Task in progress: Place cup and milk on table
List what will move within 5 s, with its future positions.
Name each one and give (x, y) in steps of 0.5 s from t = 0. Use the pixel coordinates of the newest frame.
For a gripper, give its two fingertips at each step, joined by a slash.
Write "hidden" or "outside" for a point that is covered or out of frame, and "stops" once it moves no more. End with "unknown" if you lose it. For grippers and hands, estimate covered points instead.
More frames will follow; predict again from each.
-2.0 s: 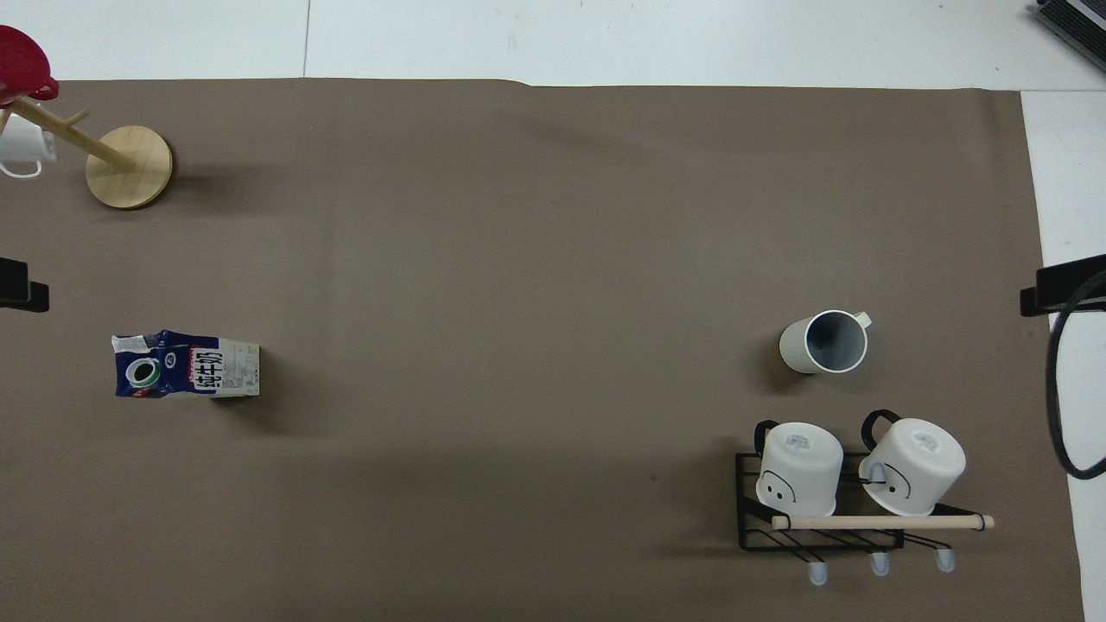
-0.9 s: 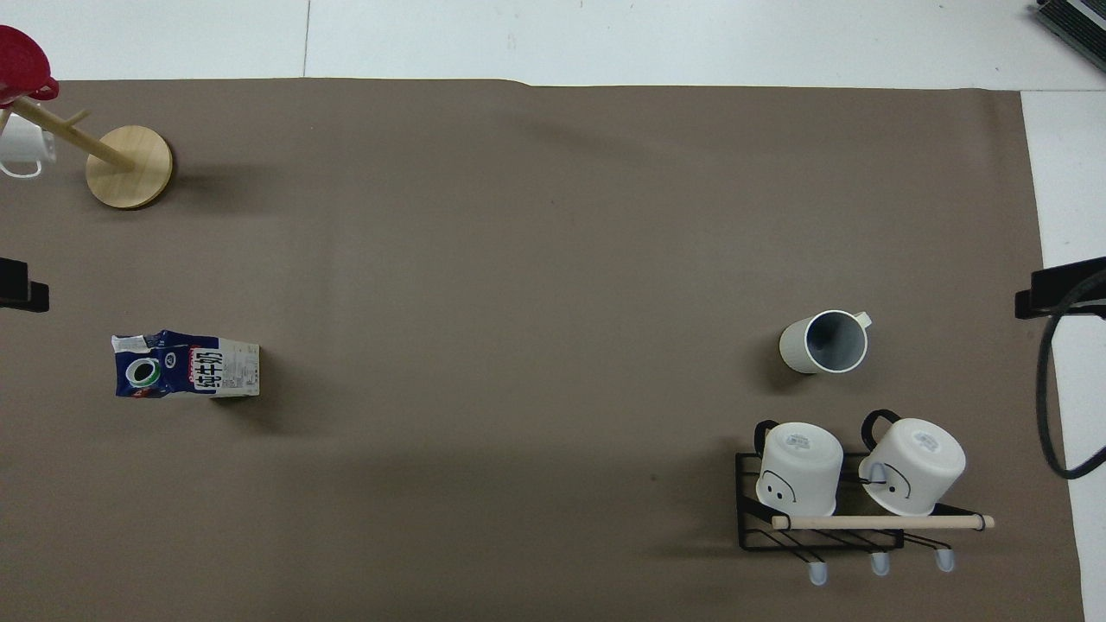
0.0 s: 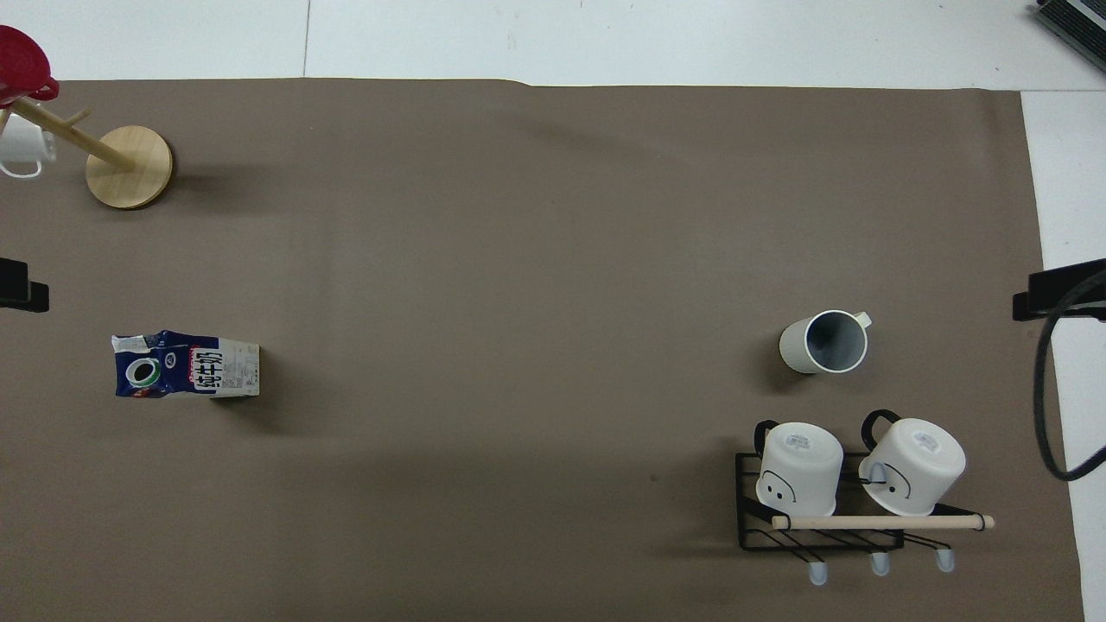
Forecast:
robot's left gripper: (29, 296)/outside (29, 296)/outside (29, 296)/outside (30, 296)/outside (30, 296)/outside (30, 297)/outside (27, 297)/outside (27, 297)/outside (36, 308)/outside (73, 344)/outside (137, 362)/(48, 371)
robot's right gripper: outside/(1026, 306) outside/(1024, 305) outside/(1023, 307) outside/(1023, 307) outside/(1023, 307) outside/(1022, 306) (1056, 319)/(956, 305) (919, 312)/(834, 312) (865, 316)/(792, 318) (838, 311)/(772, 311) (823, 321)/(761, 320)

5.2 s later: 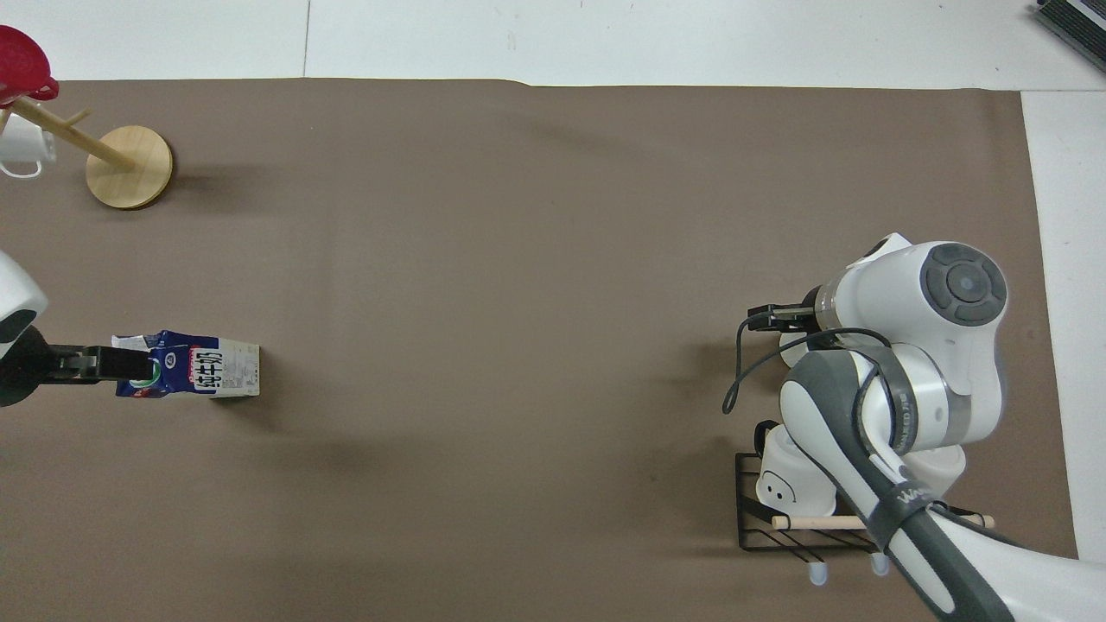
white cup with grey interior: (824, 342) (824, 342) (825, 338) (811, 321) (790, 304) hidden hidden hidden hidden (562, 349) (562, 349)
blue and white milk carton: (187, 365) (187, 365) (187, 365) (187, 365) (185, 363) (164, 354) (136, 339) stops
robot's left gripper: (136, 365)/(51, 369) (155, 363)/(73, 364) (175, 364)/(99, 365) (168, 363)/(121, 364) (164, 363)/(127, 363) (143, 354)/(106, 355) (104, 336)/(63, 338) (112, 330)/(72, 333) stops
robot's right gripper: (821, 323)/(759, 322) (823, 325)/(769, 325) (797, 325)/(792, 325) (796, 300)/(793, 299) (726, 291)/(723, 289) (637, 307)/(634, 306) (565, 332)/(563, 330) (550, 335)/(547, 333) (542, 337)/(539, 335) (539, 337)/(536, 336) (551, 343)/(526, 327)

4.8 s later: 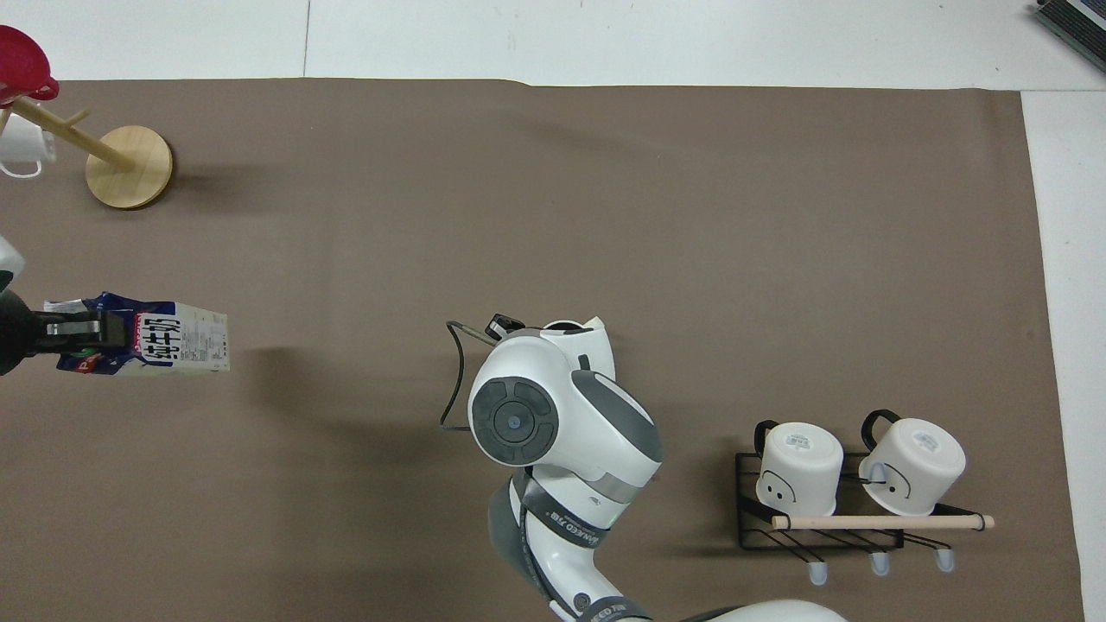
blue and white milk carton: (138, 333) (143, 335) (193, 322) (315, 332) (422, 336) (452, 348) (461, 351) stops
robot's left gripper: (113, 333)/(73, 337) (113, 333)/(74, 338) (164, 319)/(125, 326) (308, 329)/(271, 337) (414, 331)/(379, 338) (445, 345)/(411, 350) (460, 345)/(428, 349) (461, 344)/(429, 348) (463, 344)/(428, 349) (478, 339)/(405, 349) (368, 316)/(276, 328)
robot's right gripper: (542, 338)/(534, 333) (563, 345)/(512, 314) (615, 318)/(547, 291) (736, 297)/(657, 287) (917, 286)/(830, 288) (1033, 295)/(947, 299) (1067, 314)/(981, 315) (1082, 297)/(987, 288) outside/(1008, 283) outside/(1023, 286) outside/(1030, 290)

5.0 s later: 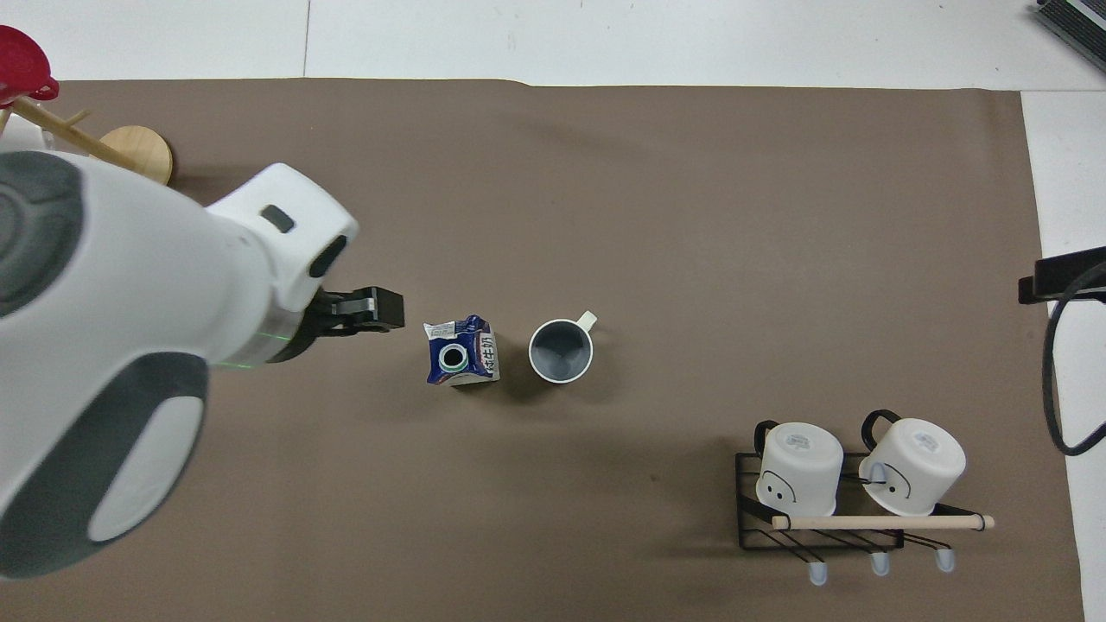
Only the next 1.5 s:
robot's left gripper: (381, 318)/(289, 329) (179, 308)/(77, 317) (112, 310)/(7, 319) (107, 311)/(1, 319)

